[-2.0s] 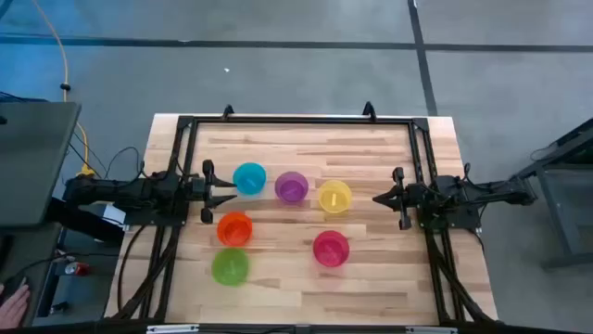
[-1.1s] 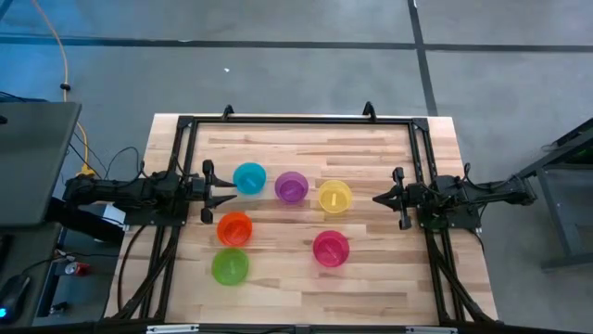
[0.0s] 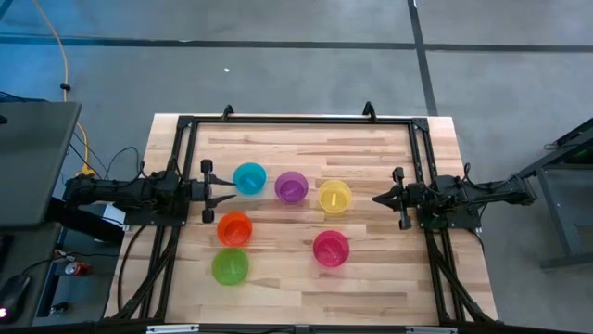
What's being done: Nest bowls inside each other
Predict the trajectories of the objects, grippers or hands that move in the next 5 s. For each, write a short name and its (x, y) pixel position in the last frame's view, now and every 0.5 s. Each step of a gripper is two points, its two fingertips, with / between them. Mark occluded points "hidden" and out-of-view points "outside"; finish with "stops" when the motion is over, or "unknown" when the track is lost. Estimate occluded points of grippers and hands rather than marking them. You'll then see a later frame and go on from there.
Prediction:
robot's left gripper: (237, 186)/(237, 195) (235, 189)/(234, 196) (230, 179)/(227, 184) (228, 180)/(225, 185) (232, 181)/(229, 185) (233, 182)/(231, 186) (234, 186)/(231, 190) (233, 193)/(229, 198) (235, 186)/(232, 192) (238, 191)/(236, 196) (238, 192)/(236, 197)
robot's right gripper: (373, 200)/(373, 200) (373, 200)/(373, 200) (382, 190)/(382, 190) (380, 193)/(380, 193) (373, 193)/(373, 193) (370, 197)/(370, 197) (367, 203)/(367, 203) (361, 187)/(363, 182) (359, 183)/(362, 179) (353, 192)/(356, 189) (349, 187)/(353, 183)

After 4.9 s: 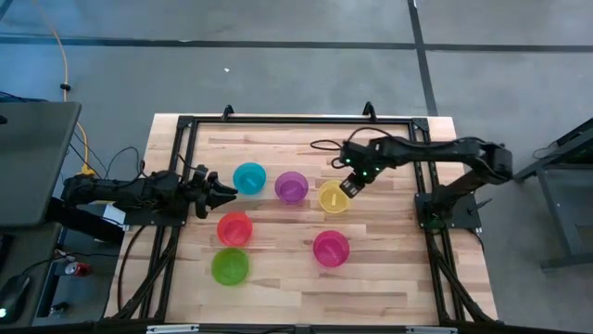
yellow bowl: (335, 197) (335, 197) (335, 197) (335, 197) (335, 197) (336, 197) (331, 191) (320, 182) (307, 177) (301, 182) (294, 187)
robot's right gripper: (352, 185)/(355, 182) (347, 188)/(350, 185) (345, 189)/(349, 186) (345, 191)/(348, 188) (346, 187)/(348, 186) (347, 188)/(347, 188) (344, 188)/(344, 188) (336, 171)/(336, 171) (311, 170)/(311, 170) (304, 178)/(304, 178) (302, 179)/(304, 177)

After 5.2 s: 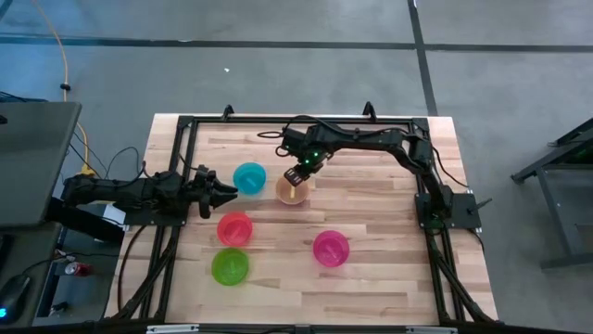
blue bowl: (249, 178) (249, 178) (249, 178) (249, 178) (249, 178) (249, 178) (249, 178) (249, 178) (249, 181) (268, 181) (286, 182)
robot's left gripper: (238, 191)/(237, 195) (232, 180)/(235, 182) (224, 172)/(229, 174) (236, 166)/(240, 170) (235, 162)/(239, 166) (235, 167)/(240, 171) (237, 167)/(241, 170) (239, 170)/(241, 172) (240, 171)/(240, 171) (260, 154)/(260, 154) (278, 168)/(278, 168)
robot's right gripper: (301, 179)/(306, 175) (303, 178)/(308, 172) (303, 173)/(306, 166) (313, 173)/(316, 165) (316, 188)/(318, 179) stops

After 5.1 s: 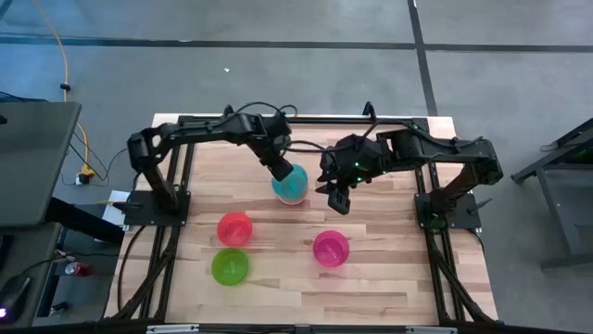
blue bowl: (290, 182) (291, 184) (292, 187) (292, 194) stops
robot's left gripper: (281, 169)/(281, 169) (283, 170)/(283, 170) (284, 171)/(285, 173) (283, 181)/(285, 183) (288, 179)/(290, 182) (277, 180)/(280, 186) (262, 174)/(264, 182) (249, 160)/(251, 168) (247, 154)/(249, 162) stops
robot's right gripper: (317, 191)/(318, 182) (319, 198)/(320, 189) (318, 198)/(320, 189) (318, 198)/(320, 189) (321, 203)/(322, 193) (339, 207)/(342, 198) (358, 230)/(363, 223) (355, 236)/(361, 233) (351, 238)/(357, 235) (344, 243)/(351, 240) (344, 244)/(350, 241)

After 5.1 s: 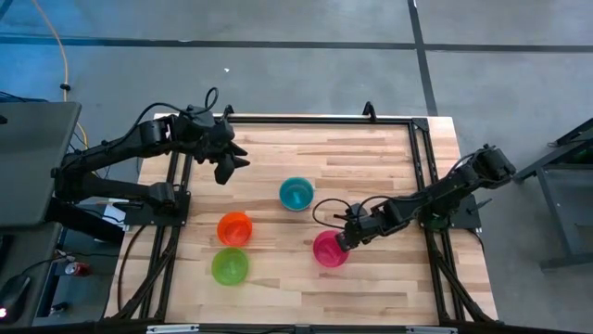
pink bowl: (331, 249) (331, 249) (331, 250) (329, 243) (323, 219) (311, 193) (300, 190) (297, 187) (298, 189) (297, 193) (297, 196)
robot's left gripper: (247, 154)/(249, 162) (247, 154)/(249, 162) (247, 154)/(249, 162) (247, 154)/(249, 162) (238, 165)/(241, 173) (227, 174)/(229, 181) stops
robot's right gripper: (344, 243)/(350, 240) (343, 241)/(350, 238) (343, 245)/(345, 244) (342, 243)/(342, 243) (335, 210)/(335, 210) (327, 184)/(327, 184) (313, 188)/(313, 188) (309, 183)/(309, 183) (311, 183)/(311, 183) (310, 188)/(310, 187) (307, 191)/(312, 189)

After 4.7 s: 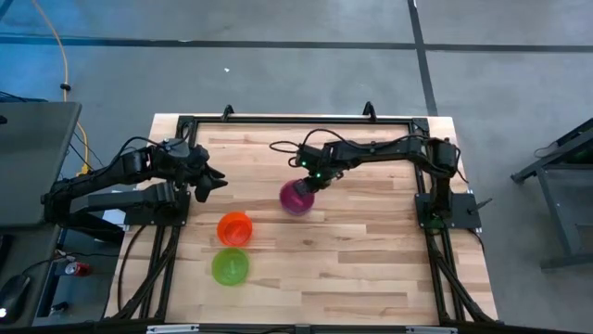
orange bowl: (234, 229) (234, 229) (234, 229) (234, 229) (234, 229) (234, 229) (234, 229) (234, 229) (234, 229) (238, 223) (243, 215)
robot's left gripper: (225, 176)/(228, 183) (225, 176)/(228, 183) (222, 179)/(225, 185) (212, 193)/(215, 200) (220, 202)/(223, 210) (227, 213)/(229, 222) (227, 213)/(230, 221) (228, 213)/(230, 218) (229, 214)/(229, 214) (230, 211)/(230, 211) (244, 190)/(244, 190)
robot's right gripper: (307, 192)/(310, 191) (305, 189)/(310, 186) (310, 188)/(315, 185) (295, 184)/(299, 179) (288, 181)/(290, 174) (292, 179)/(293, 171) (292, 181)/(293, 173) (292, 187)/(293, 179) (292, 189)/(293, 181) stops

